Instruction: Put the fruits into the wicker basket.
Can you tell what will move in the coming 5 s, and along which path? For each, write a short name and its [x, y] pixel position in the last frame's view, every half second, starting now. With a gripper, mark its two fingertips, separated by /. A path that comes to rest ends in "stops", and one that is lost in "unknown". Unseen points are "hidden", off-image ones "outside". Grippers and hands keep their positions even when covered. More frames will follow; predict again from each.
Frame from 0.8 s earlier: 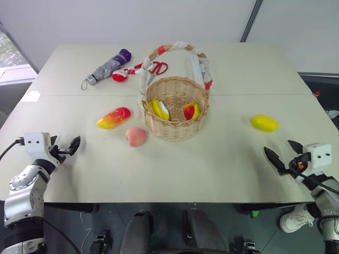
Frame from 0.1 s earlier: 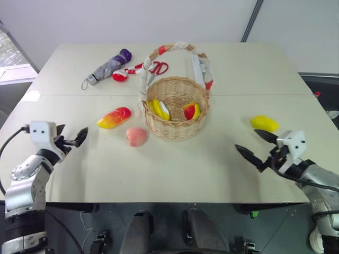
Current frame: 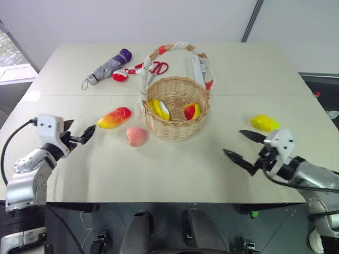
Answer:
red-yellow mango: [114, 118] [114, 118] [118, 113] [143, 104] [164, 111] [176, 114] [178, 114] [177, 114] [177, 114] [177, 114] [175, 114]
pink peach: [137, 137] [137, 137] [137, 137] [137, 137] [137, 137] [137, 137] [133, 135] [156, 111] [173, 100] [174, 104] [172, 104]
yellow lemon: [264, 123] [264, 123] [264, 123] [264, 123] [264, 123] [264, 123] [264, 123] [264, 123] [264, 123] [264, 123] [230, 110]
left gripper: [74, 120]/[96, 124] [105, 108]/[122, 115] [110, 106]/[126, 117] [137, 99]/[150, 114] [139, 95]/[152, 113] [135, 113]/[146, 131] [130, 125]/[142, 140] [153, 100]/[168, 115] [175, 93]/[188, 114] [182, 106]/[192, 132] [159, 106]/[171, 128]
right gripper: [239, 131]/[223, 149] [191, 128]/[180, 155] [188, 126]/[177, 153] [186, 122]/[175, 150] [186, 121]/[175, 148] [184, 120]/[173, 148] [182, 121]/[171, 148] [186, 119]/[175, 146] [233, 114]/[217, 136] [263, 113]/[250, 128] [227, 100]/[219, 115]

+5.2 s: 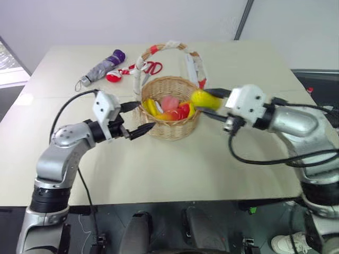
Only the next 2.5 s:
red-yellow mango: [173, 114] [173, 114] [173, 114] [173, 114] [236, 95] [268, 99]
pink peach: [170, 104] hidden hidden hidden [242, 88] [289, 96]
yellow lemon: [207, 101] [174, 102] [171, 102] [171, 102] [234, 80] [275, 93]
wicker basket: [175, 98] [175, 98] [175, 98] [171, 98] [243, 78] [276, 86]
yellow and white banana: [154, 108] [154, 108] [154, 108] [154, 108] [220, 83] [260, 84]
red and yellow fruit wedge: [188, 110] hidden [188, 110] [188, 110] [254, 97] hidden
left gripper: [141, 103]/[156, 123] [140, 102]/[157, 121] [145, 102]/[161, 120] [150, 102]/[166, 120] [156, 103]/[172, 121] [164, 101]/[179, 119]
right gripper: [202, 89]/[194, 107] [173, 83]/[164, 107] [202, 88]/[186, 111] [203, 83]/[195, 85] [273, 78]/[269, 86] [304, 86]/[299, 86]

